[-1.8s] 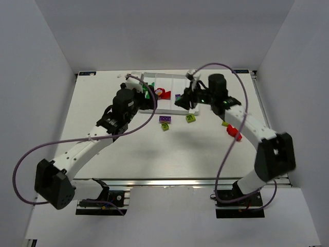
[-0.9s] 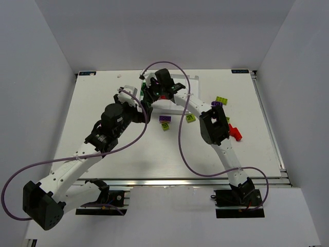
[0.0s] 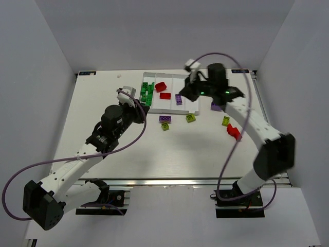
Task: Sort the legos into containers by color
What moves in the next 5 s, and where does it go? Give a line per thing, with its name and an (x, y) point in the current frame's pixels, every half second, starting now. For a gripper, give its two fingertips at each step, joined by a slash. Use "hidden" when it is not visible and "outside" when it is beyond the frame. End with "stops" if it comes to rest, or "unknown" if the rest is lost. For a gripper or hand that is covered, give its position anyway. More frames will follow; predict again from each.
square lime lego: (165, 126) (165, 126) (165, 126) (165, 126) hidden hidden hidden hidden hidden (190, 107) (190, 108)
robot's left gripper: (145, 106)/(149, 107) (150, 121)/(162, 123) (154, 124)/(167, 124) (159, 123)/(173, 123) (157, 124)/(169, 124) (161, 125)/(167, 125) (173, 126)/(179, 127) (194, 100)/(199, 102) (188, 100)/(194, 102) (187, 97)/(197, 101) (159, 96)/(174, 100)
robot's right gripper: (178, 94)/(178, 94) (201, 125)/(210, 117) (203, 123)/(210, 117) (204, 122)/(212, 115) (204, 122)/(212, 115) (204, 123)/(212, 115) (211, 116)/(211, 116) (221, 112)/(221, 112) (221, 112)/(221, 112) (221, 112)/(221, 112) (208, 118)/(221, 109)

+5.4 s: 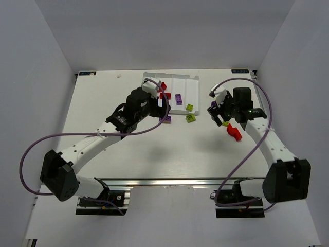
medium lime lego: (226, 121) (226, 121) (226, 121) hidden hidden hidden hidden hidden (191, 100) stops
robot's left gripper: (153, 101)/(169, 106) (148, 97)/(164, 103) (147, 98)/(164, 104) (147, 98)/(163, 104) (146, 98)/(163, 104) (143, 97)/(160, 103) (141, 98)/(158, 103) stops
robot's right gripper: (212, 118)/(222, 108) (219, 124)/(224, 110) (222, 128)/(226, 115) (225, 125)/(228, 116) (221, 126)/(223, 118) (203, 111)/(207, 104) (187, 95)/(192, 91) (188, 94)/(194, 90) (188, 96)/(196, 91) (205, 92)/(217, 86) (222, 99)/(229, 91)

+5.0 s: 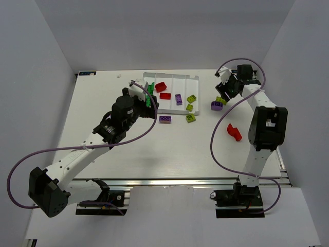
long lime lego: (222, 100) hidden hidden hidden hidden (198, 87) (190, 90) (191, 93) stops
robot's right gripper: (222, 97)/(229, 90) (223, 106)/(228, 97) (222, 103)/(226, 95) (220, 104)/(223, 99) (222, 101)/(225, 98) (197, 91)/(200, 88) (188, 94)/(193, 92) (189, 94)/(195, 91) (186, 125)/(187, 111) (191, 130)/(189, 116) (189, 124)/(188, 110)

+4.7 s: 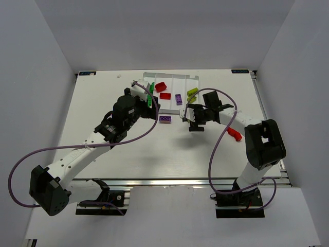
square lime lego: hidden hidden hidden (190, 119) (191, 120) (195, 103) (194, 102) (193, 104) stops
robot's right gripper: (191, 128)/(189, 113) (189, 124)/(188, 111) (190, 125)/(190, 114) (191, 127)/(190, 117) (191, 126)/(190, 121) (192, 101)/(195, 97) (192, 99)/(196, 97) (191, 100)/(197, 97) (202, 100)/(212, 90) (226, 123)/(237, 114) (236, 138)/(245, 128)

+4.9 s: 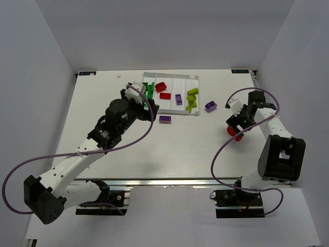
sloped red lego: (231, 130) (231, 130) (227, 129) (193, 120) (178, 118) (178, 117) (175, 114) (174, 115) (174, 115) (174, 115) (170, 114)
sloped red lego: (237, 134) (237, 134) (233, 133) (200, 122) (185, 120) (185, 119) (183, 116) (181, 117) (181, 117) (182, 116) (188, 108)
robot's left gripper: (141, 99)/(158, 105) (141, 99)/(158, 105) (143, 99)/(160, 106) (158, 106)/(171, 115) (163, 105)/(175, 112) (169, 110)/(177, 114) (171, 113)/(178, 117) (174, 116)/(177, 118) (174, 117)/(177, 119) (174, 116)/(177, 118) (170, 115)/(174, 117)
robot's right gripper: (236, 135)/(247, 125) (234, 139)/(241, 133) (233, 136)/(236, 134) (197, 124)/(199, 121) (180, 125)/(182, 121) (183, 122)/(186, 118) (182, 120)/(185, 116) (180, 122)/(183, 118) (181, 122)/(184, 118) (182, 120)/(185, 116) (189, 115)/(192, 112)

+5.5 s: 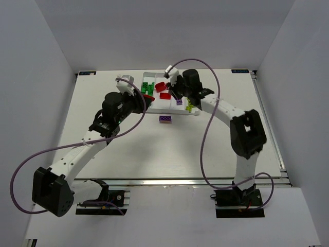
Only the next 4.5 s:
sloped red lego: (149, 97) (143, 95) (144, 95) (154, 95) hidden hidden (160, 99) stops
sloped red lego: (169, 87) (164, 94) (163, 106) stops
robot's left gripper: (146, 98)/(152, 99) (139, 95)/(145, 95) (140, 96)/(146, 96) (152, 102)/(157, 103) (155, 91)/(161, 91) (152, 94)/(163, 95) (154, 97)/(156, 98) (147, 97)/(154, 99) stops
robot's right gripper: (169, 92)/(172, 89) (162, 94)/(165, 91) (166, 104)/(172, 99) (192, 106)/(192, 106) (193, 110)/(193, 110) (194, 108)/(194, 108) (198, 110)/(209, 100) (203, 106)/(217, 107) (207, 96)/(219, 100) (209, 101)/(220, 106)

